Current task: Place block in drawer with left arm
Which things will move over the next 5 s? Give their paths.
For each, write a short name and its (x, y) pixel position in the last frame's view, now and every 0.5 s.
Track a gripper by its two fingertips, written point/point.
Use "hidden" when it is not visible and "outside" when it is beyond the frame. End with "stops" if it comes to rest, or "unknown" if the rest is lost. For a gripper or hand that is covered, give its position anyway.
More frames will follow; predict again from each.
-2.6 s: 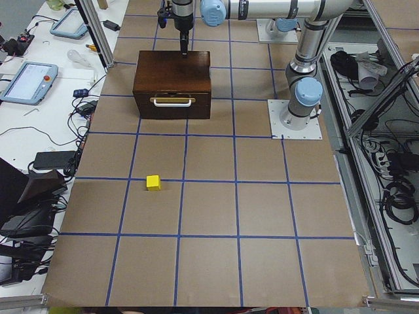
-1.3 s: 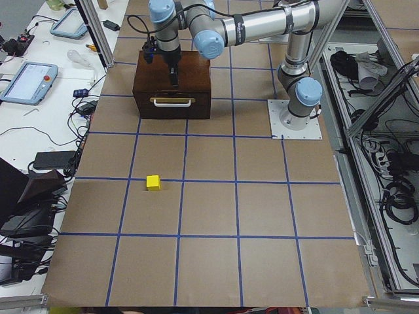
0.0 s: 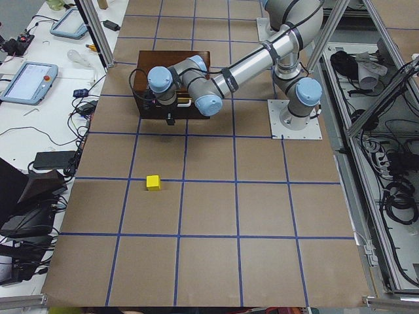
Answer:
wooden drawer with white handle: (173, 96) (173, 96) (173, 96) (173, 96) (173, 98) (172, 100) (172, 103) (172, 106) (172, 110) (172, 112) (172, 113)
robot's left gripper: (174, 122)/(174, 104) (173, 121)/(174, 104) (173, 121)/(174, 103) (173, 121)/(174, 103) (173, 122)/(173, 105) (174, 126)/(174, 108) (174, 133)/(174, 115) (175, 139)/(175, 121) (176, 142)/(175, 123) (175, 144)/(174, 125) (175, 145)/(174, 127)

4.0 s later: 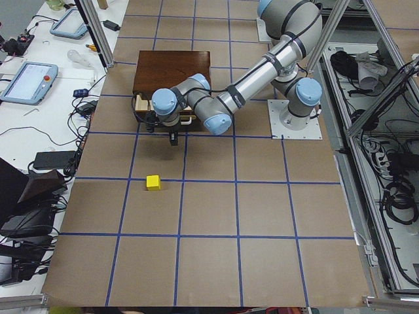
robot's left gripper: (176, 141)/(175, 123) (175, 143)/(174, 125) (175, 145)/(174, 127) (172, 142)/(171, 123) (166, 147)/(171, 128) (161, 157)/(174, 141) (153, 167)/(170, 155) (147, 176)/(168, 172) (144, 180)/(164, 179) (142, 181)/(162, 181) (143, 182)/(163, 182)

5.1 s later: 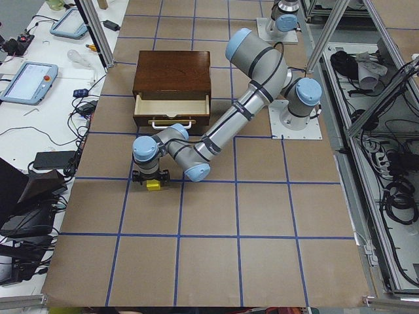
yellow block: (153, 183) (153, 183) (153, 183) (152, 176) (154, 154) (158, 131) (165, 118) (171, 107) (174, 108) stops
robot's left gripper: (143, 183)/(163, 182) (145, 183)/(164, 183) (148, 184)/(161, 183) (148, 180)/(159, 179) (149, 156)/(161, 155) (153, 121)/(165, 120) (163, 106)/(174, 105) (168, 109)/(179, 108) (169, 110)/(181, 108) (164, 108)/(181, 106) (159, 94)/(177, 88)

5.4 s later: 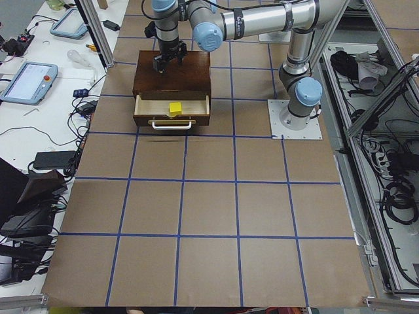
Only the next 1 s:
robot's left gripper: (164, 76)/(180, 66) (177, 64)/(187, 51) (186, 57)/(189, 44)

